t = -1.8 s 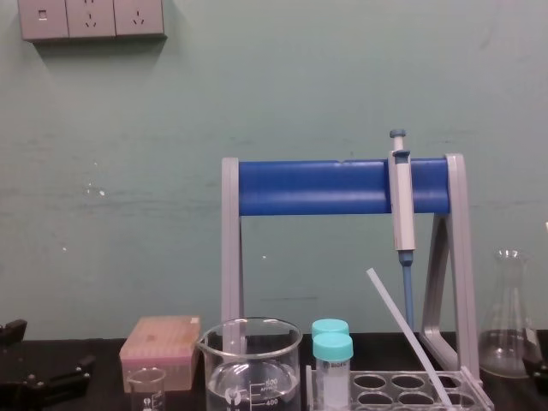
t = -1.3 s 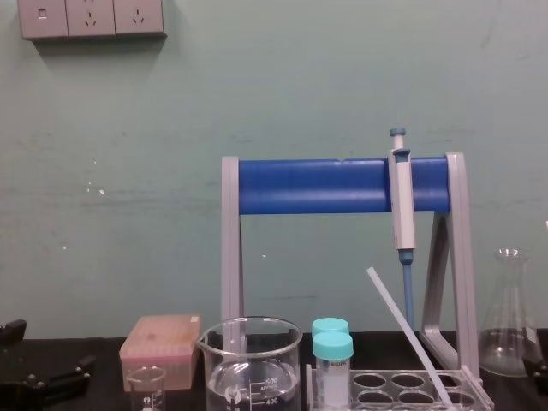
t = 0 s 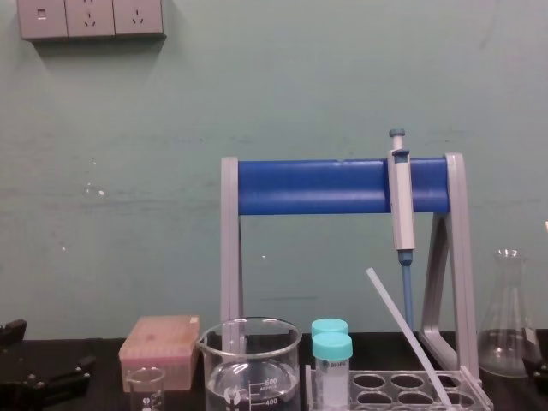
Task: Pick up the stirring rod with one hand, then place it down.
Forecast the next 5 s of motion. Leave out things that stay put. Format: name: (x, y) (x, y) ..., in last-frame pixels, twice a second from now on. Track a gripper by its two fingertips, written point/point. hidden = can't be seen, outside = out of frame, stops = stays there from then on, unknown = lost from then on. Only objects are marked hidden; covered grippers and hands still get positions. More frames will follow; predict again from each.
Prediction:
white stirring rod: (421, 356) (421, 356) (421, 356) (421, 356) (421, 356) (421, 356) (421, 356) (422, 356) (423, 356) (424, 355) (424, 302)
right black gripper: (527, 364)/(546, 344) (527, 364)/(546, 344) (495, 267)/(546, 238) (404, 248)/(458, 209) (382, 284)/(432, 256) (366, 315)/(414, 296) (374, 322)/(420, 304) (378, 320)/(415, 306) (390, 317)/(407, 309) (396, 315)/(405, 311) (401, 249)/(410, 244)

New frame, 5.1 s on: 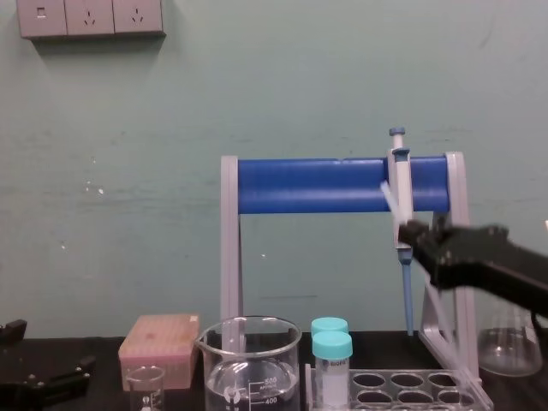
white stirring rod: (424, 289) (450, 218) (455, 242) stops
right black gripper: (402, 233)/(411, 228) (432, 163)/(444, 156) (441, 186)/(454, 180) stops

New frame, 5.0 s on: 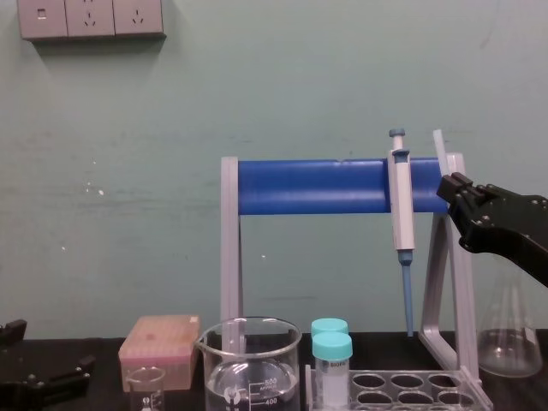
white stirring rod: (456, 242) (435, 253) (425, 270) (420, 287) (415, 315) (416, 341) (414, 347) (415, 350) (420, 355) stops
right black gripper: (442, 187)/(455, 181) (420, 198)/(432, 193) (408, 216)/(419, 211) (401, 233)/(412, 228) (392, 262)/(402, 257) (385, 293)/(394, 288) (382, 302)/(392, 297) (378, 303)/(394, 294) (365, 308)/(400, 289) (353, 249)/(402, 227) (399, 247)/(458, 227)

